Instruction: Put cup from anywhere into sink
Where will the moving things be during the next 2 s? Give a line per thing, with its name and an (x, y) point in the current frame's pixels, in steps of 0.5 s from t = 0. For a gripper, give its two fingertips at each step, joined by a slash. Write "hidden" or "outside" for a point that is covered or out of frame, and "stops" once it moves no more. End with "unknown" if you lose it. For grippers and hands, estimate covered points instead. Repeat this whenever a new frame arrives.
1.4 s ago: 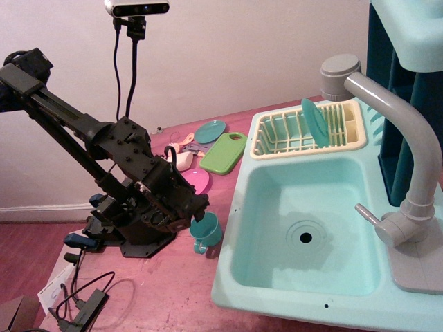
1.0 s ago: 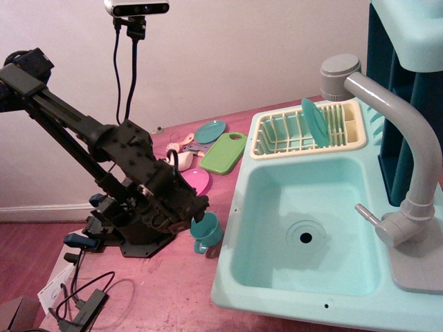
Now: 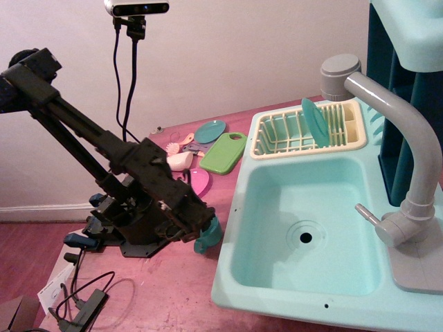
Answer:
teal plastic cup: (206, 231) (216, 232) (220, 232) (205, 211) (204, 192)
black robot gripper: (197, 237)/(213, 216) (209, 240)/(223, 218) (215, 237)/(226, 219) (198, 219)/(213, 197) (194, 200)/(213, 175)

